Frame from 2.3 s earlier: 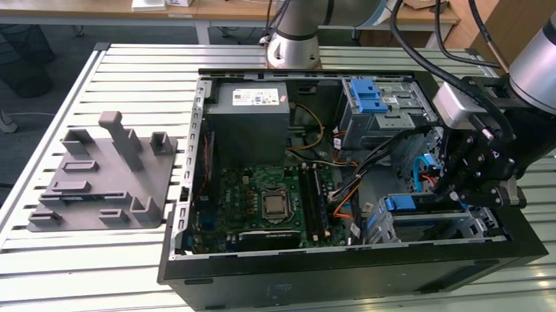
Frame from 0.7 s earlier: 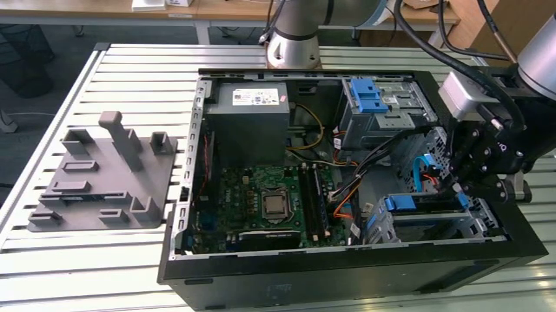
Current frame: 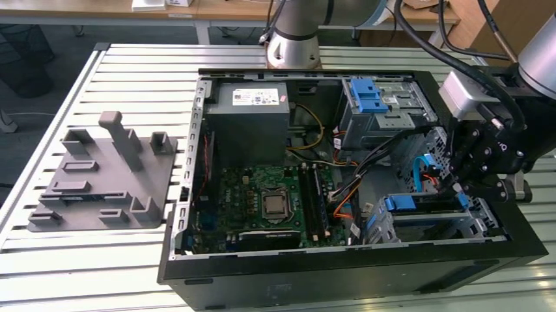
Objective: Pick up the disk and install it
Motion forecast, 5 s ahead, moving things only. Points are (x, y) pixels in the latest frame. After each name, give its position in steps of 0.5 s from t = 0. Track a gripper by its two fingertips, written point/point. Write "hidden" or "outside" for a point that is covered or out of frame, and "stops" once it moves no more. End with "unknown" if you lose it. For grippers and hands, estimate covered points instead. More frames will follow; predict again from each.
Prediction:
gripper: (447, 192)/(447, 192) (447, 192)/(447, 192) (448, 191)/(448, 192) (451, 188)/(451, 188) (455, 183)/(455, 183) (460, 177)/(460, 178) (462, 174)/(462, 174) (457, 173)/(457, 174) (458, 170)/(458, 170) (452, 169)/(452, 169) (445, 168)/(445, 168)

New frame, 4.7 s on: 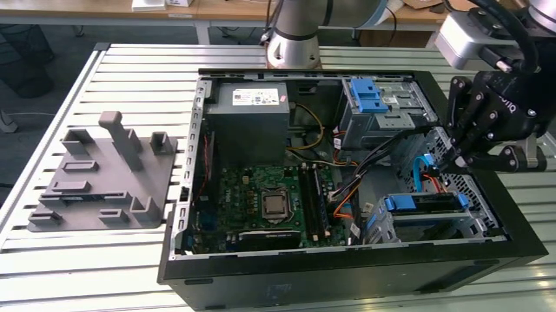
gripper: (449, 169)/(449, 169) (444, 167)/(444, 167) (442, 165)/(442, 165) (441, 166)/(441, 166) (440, 167)/(440, 167) (439, 167)/(439, 167) (439, 166)/(440, 166) (438, 164)/(438, 165) (437, 163)/(439, 167) stops

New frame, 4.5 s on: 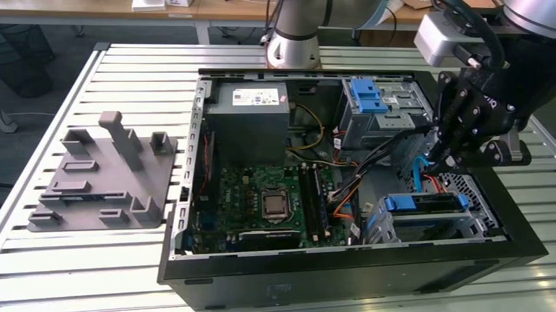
gripper: (436, 161)/(441, 170) (434, 161)/(439, 171) (432, 159)/(439, 173) (430, 160)/(437, 174) (429, 162)/(435, 176) (430, 168)/(433, 172) (432, 172)/(434, 176) (433, 176)/(435, 181) (433, 181)/(435, 185) (433, 185)/(435, 189) (433, 187)/(435, 191)

